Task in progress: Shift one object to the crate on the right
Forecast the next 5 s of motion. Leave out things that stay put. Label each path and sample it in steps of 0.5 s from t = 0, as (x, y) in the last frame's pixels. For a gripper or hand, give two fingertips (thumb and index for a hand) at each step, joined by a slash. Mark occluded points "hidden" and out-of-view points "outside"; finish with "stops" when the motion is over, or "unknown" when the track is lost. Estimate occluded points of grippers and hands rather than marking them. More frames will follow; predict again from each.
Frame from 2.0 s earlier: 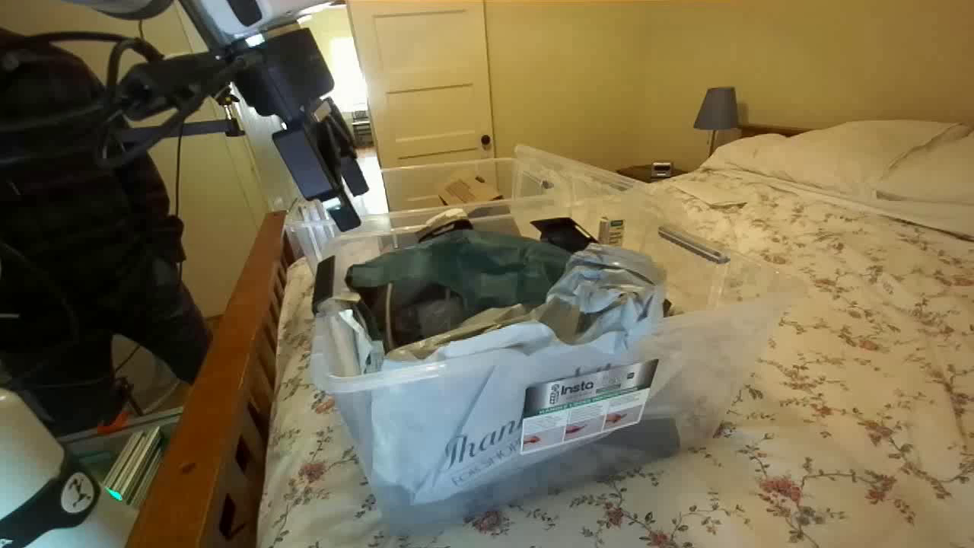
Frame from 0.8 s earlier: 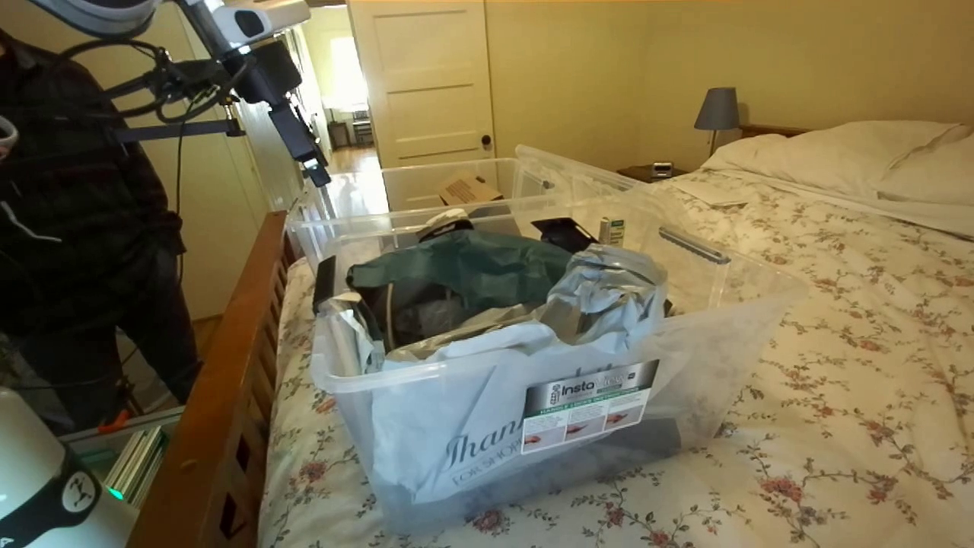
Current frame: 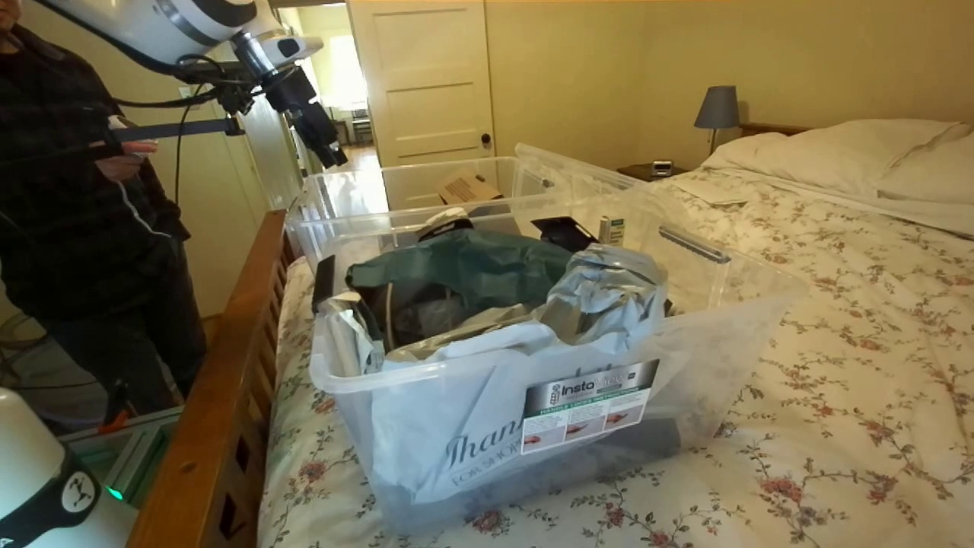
human hand with controller: (125, 125)/(155, 146) outside (105, 189)/(117, 213) (104, 175)/(122, 195) (104, 159)/(129, 175) (140, 204)/(158, 227) (132, 196)/(149, 216) (56, 151)/(69, 166) (82, 176)/(101, 195) (78, 177)/(96, 192) (79, 188)/(101, 201)
gripper: (343, 164)/(332, 166) (365, 159)/(353, 163) (338, 210)/(334, 206) (360, 222)/(360, 214) (393, 193)/(395, 192) (399, 202)/(405, 200) (407, 226)/(418, 227) (399, 220)/(408, 215) (420, 249)/(429, 245) (431, 261)/(440, 257) (433, 267)/(440, 263)

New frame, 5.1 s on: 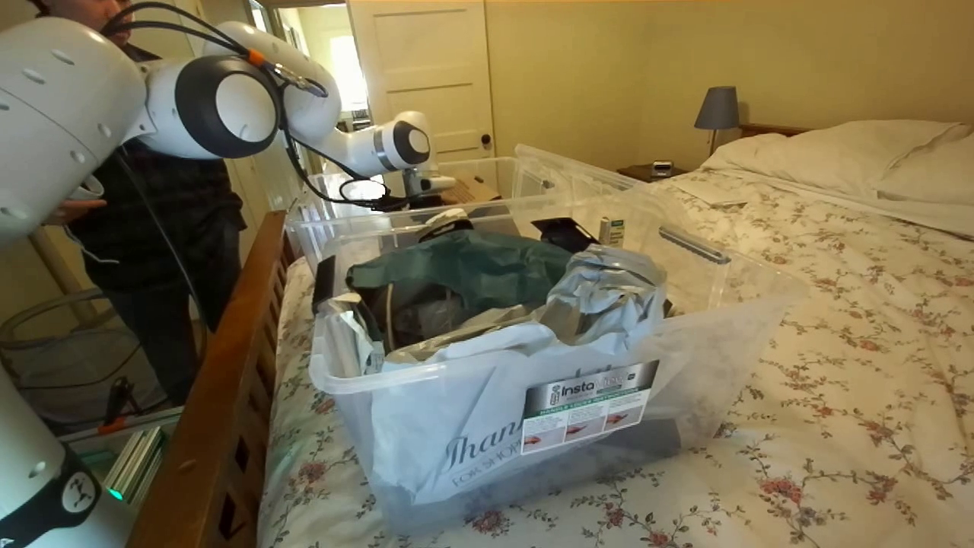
human hand with controller: (81, 190)/(103, 204) (94, 212)/(120, 229) (91, 236)/(113, 254) outside outside outside outside outside outside (75, 178)/(92, 191) (75, 190)/(94, 204)
gripper: (433, 269)/(440, 266) (436, 285)/(440, 281) (442, 291)/(444, 287) (445, 294)/(445, 293) (448, 298)/(448, 294) (450, 299)/(448, 290) (449, 298)/(447, 292) (441, 261)/(441, 261) (428, 246)/(430, 245) (425, 269)/(435, 265) (438, 276)/(450, 270)

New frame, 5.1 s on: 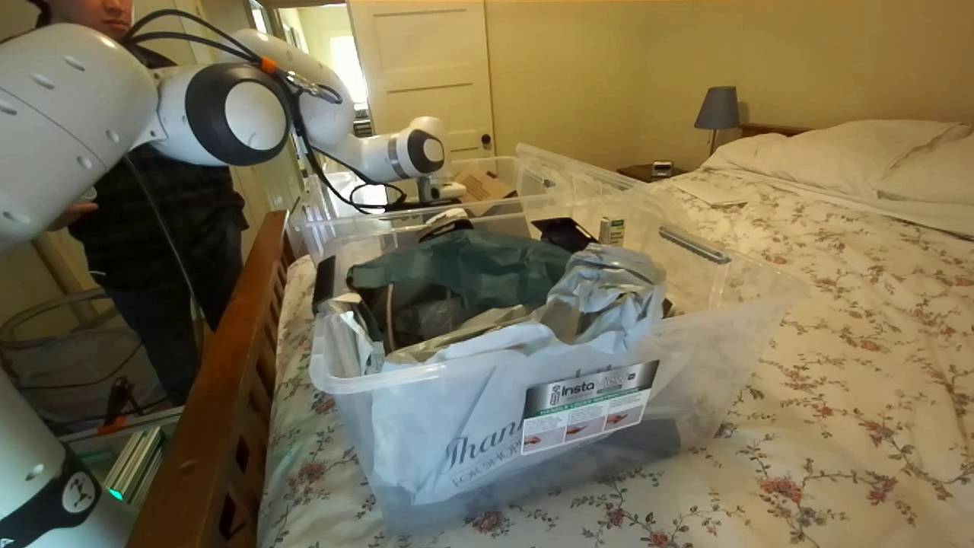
human hand with controller: (75, 193)/(94, 207) outside outside outside outside outside outside (85, 177)/(102, 190) (91, 177)/(111, 190) outside outside
gripper: (442, 277)/(454, 270) (448, 283)/(453, 277) (453, 283)/(454, 276) (453, 284)/(452, 278) (455, 286)/(451, 280) (451, 286)/(446, 280) (447, 294)/(446, 291) (439, 294)/(438, 290) (426, 290)/(427, 284) (435, 293)/(441, 284) (446, 296)/(453, 288)

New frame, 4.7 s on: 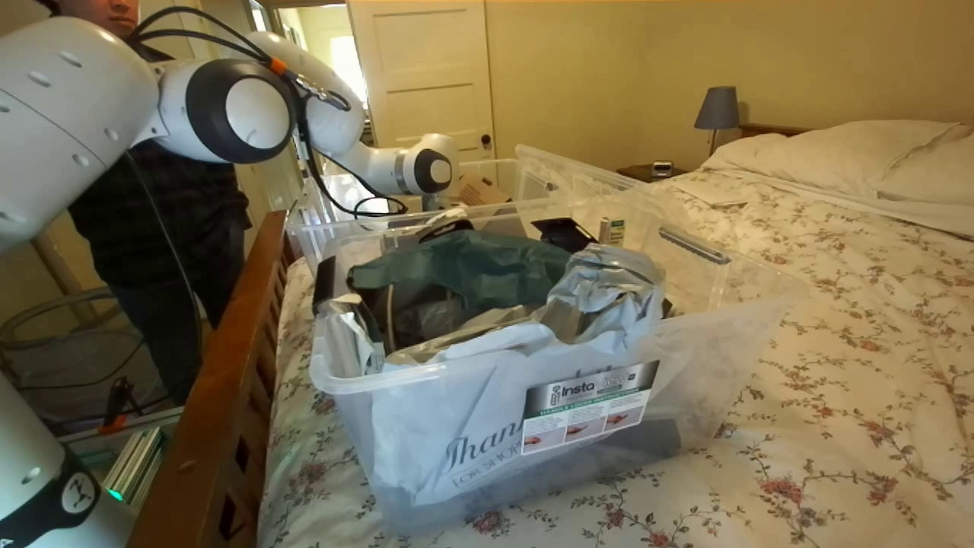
human hand with controller: outside outside (78, 213)/(102, 230) outside outside (70, 152)/(94, 172) (63, 177)/(84, 197) (65, 188)/(87, 202) outside outside outside
gripper: (438, 295)/(446, 286) (448, 297)/(453, 290) (458, 302)/(458, 296) (457, 299)/(457, 298) (447, 273)/(447, 273) (438, 278)/(440, 274) (442, 284)/(447, 274) (449, 299)/(456, 288) (455, 303)/(454, 291) (451, 302)/(451, 295) (453, 278)/(456, 270)

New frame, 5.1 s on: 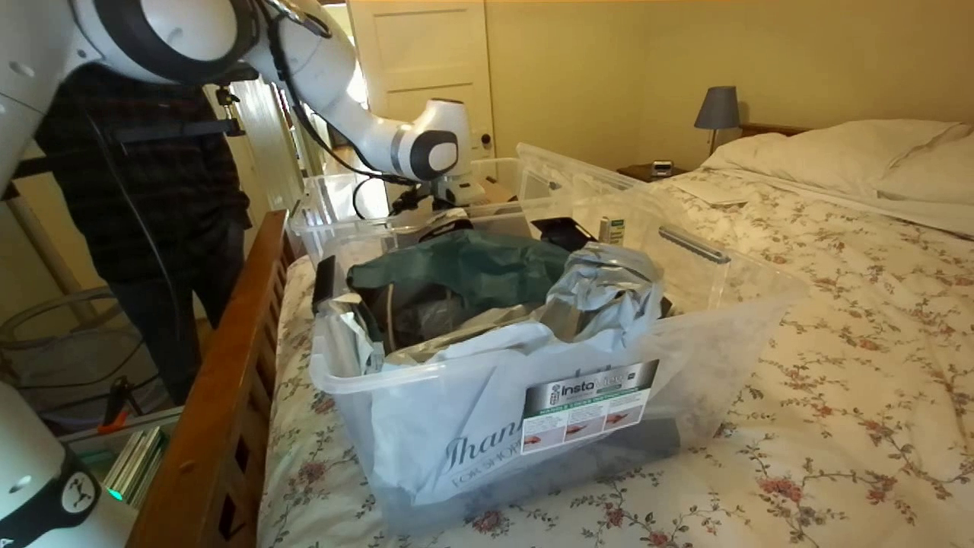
human hand with controller: outside outside outside (25, 59)/(38, 75) (92, 90)/(116, 102) (102, 102)/(133, 111) (42, 112)/(73, 120) (61, 121)/(95, 130) (78, 138)/(108, 151) (89, 146)/(114, 160) (85, 138)/(106, 148)
gripper: (452, 273)/(457, 265) (429, 246)/(438, 238) (410, 215)/(420, 207) (397, 192)/(413, 177) (392, 222)/(407, 203) (414, 238)/(416, 222) (425, 242)/(420, 227) (436, 247)/(417, 236) (430, 259)/(404, 252) (444, 260)/(418, 253) (447, 266)/(419, 260)

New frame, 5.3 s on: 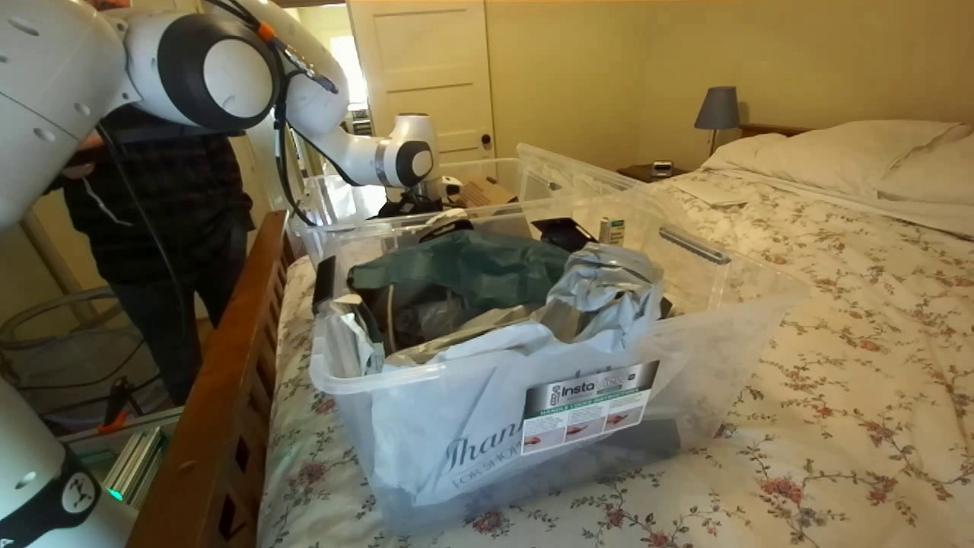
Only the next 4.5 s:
small grey and white object: hidden hidden hidden hidden hidden hidden (434, 164) (477, 137) hidden hidden
gripper: (449, 265)/(419, 260) (455, 270)/(426, 268) (445, 279)/(432, 277) (445, 268)/(433, 264) (453, 237)/(444, 230) (468, 210)/(462, 201) (474, 175)/(472, 162) (520, 147)/(523, 130) (566, 100)/(578, 78) (486, 159)/(511, 138)

